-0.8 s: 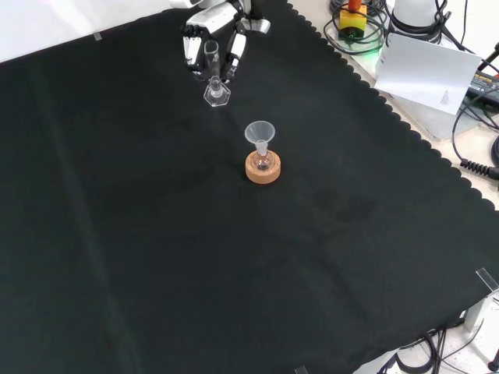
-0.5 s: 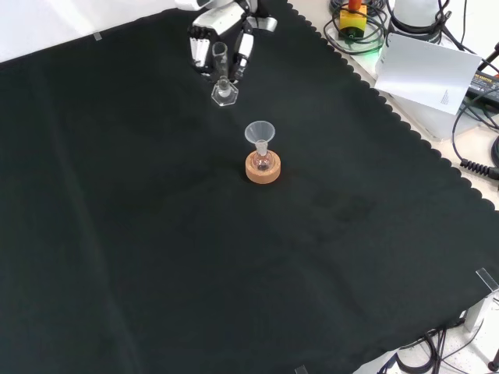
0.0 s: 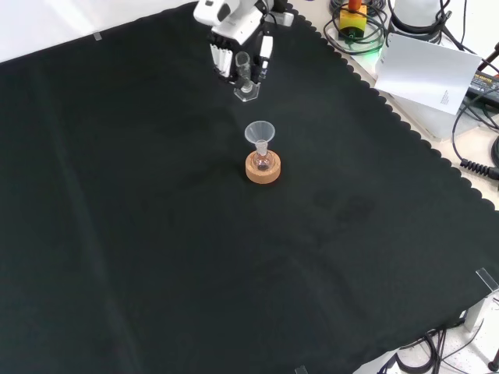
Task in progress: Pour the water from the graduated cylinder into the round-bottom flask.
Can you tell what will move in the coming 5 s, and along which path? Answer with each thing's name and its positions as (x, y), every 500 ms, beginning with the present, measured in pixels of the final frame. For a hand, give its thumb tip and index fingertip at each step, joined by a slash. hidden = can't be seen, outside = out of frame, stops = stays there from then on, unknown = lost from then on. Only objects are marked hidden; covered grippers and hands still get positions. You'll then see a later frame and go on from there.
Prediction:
clear graduated cylinder: (245, 76) (256, 83) (257, 83) (264, 89) (264, 90) (266, 90) (268, 91) stops
five-fingered robot hand: (257, 80)/(235, 81) (267, 87)/(246, 93) (267, 88)/(247, 97) (274, 95)/(253, 107) (275, 95)/(255, 108) (277, 94)/(256, 107) stops

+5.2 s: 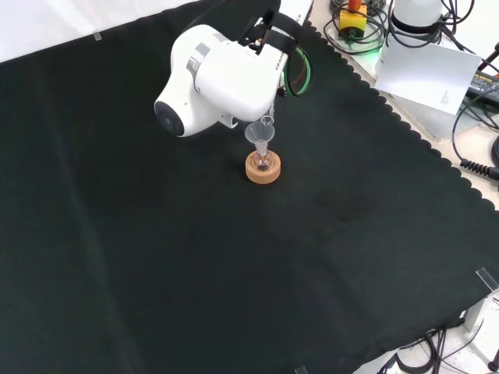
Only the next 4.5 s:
clear graduated cylinder: (269, 93) (269, 91) (267, 90) (266, 89) (265, 88) (264, 87) (265, 87) (267, 89) (264, 85) (255, 77)
five-fingered robot hand: (280, 92)/(260, 108) (280, 90)/(259, 106) (278, 89)/(258, 105) (277, 88)/(257, 104) (276, 86)/(256, 102) (275, 85)/(255, 101) (276, 86)/(256, 101) (278, 89)/(258, 104) (274, 86)/(254, 101) (267, 81)/(246, 95)

